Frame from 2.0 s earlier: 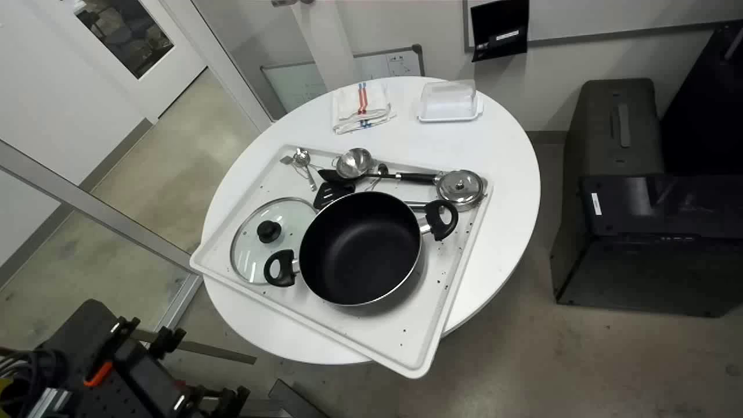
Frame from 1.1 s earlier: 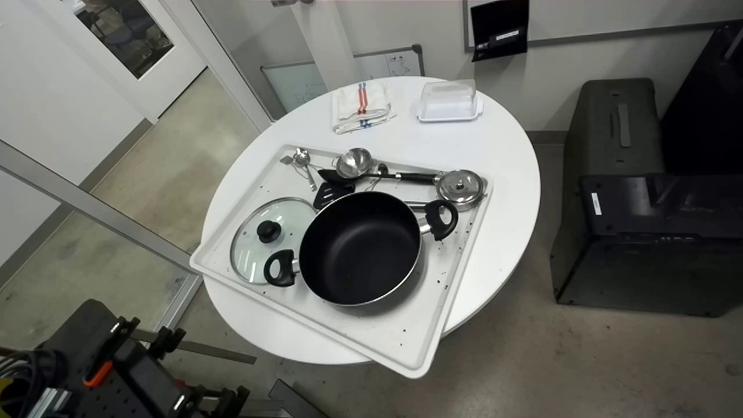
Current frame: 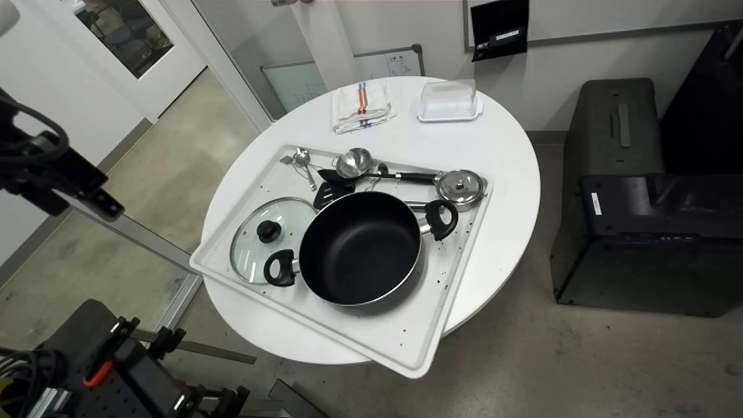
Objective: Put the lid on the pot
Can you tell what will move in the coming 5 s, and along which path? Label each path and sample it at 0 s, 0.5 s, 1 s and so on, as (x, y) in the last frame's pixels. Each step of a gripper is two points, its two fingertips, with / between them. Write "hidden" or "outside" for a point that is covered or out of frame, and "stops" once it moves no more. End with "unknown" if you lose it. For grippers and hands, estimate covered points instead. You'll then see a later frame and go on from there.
gripper: (117, 216)/(66, 211) (169, 216)/(126, 218) (204, 219)/(168, 222) (238, 214)/(205, 217) (255, 218)/(225, 220) (267, 221)/(238, 224) (276, 227)/(248, 228) (281, 231)/(253, 232) (278, 233)/(261, 234) (276, 230)/(261, 231) (264, 235)/(249, 235)

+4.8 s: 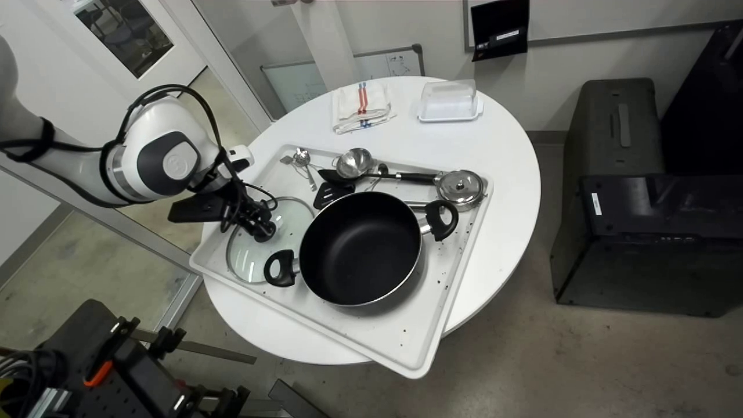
glass lid with black knob: (272, 239) (254, 235) (239, 219) (241, 198) (252, 187) (277, 194) (303, 201) (325, 210) (341, 219) (344, 225) (349, 231)
gripper: (271, 233)/(256, 233) (254, 229)/(238, 229) (240, 214)/(223, 213) (232, 187)/(214, 187) (250, 178)/(233, 177) (279, 182)/(262, 178) (302, 195)/(286, 188) (319, 206)/(305, 196) (335, 218)/(322, 205) (337, 226)/(327, 211) (345, 229)/(335, 212)

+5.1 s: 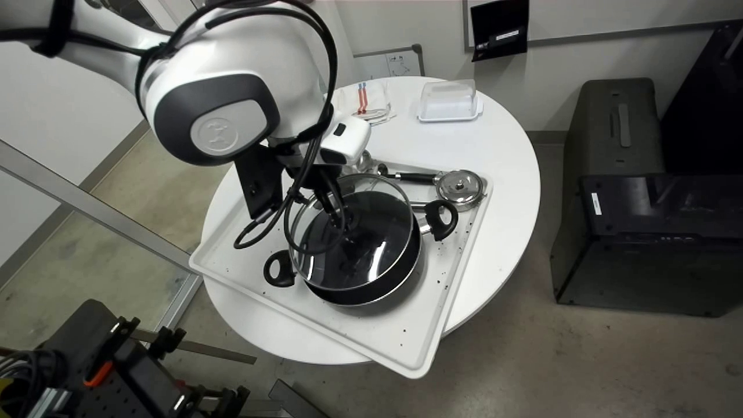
glass lid with black knob: (351, 232) (355, 237) (357, 240) (358, 243) stops
gripper: (346, 232)/(336, 215) (350, 238)/(341, 221) (354, 241)/(345, 223) (353, 244)/(344, 226) (355, 247)/(347, 229) (358, 248)/(346, 225) (361, 247)/(344, 213) (358, 242)/(341, 209) (357, 244)/(340, 212) (356, 242)/(348, 225) (356, 242)/(347, 225)

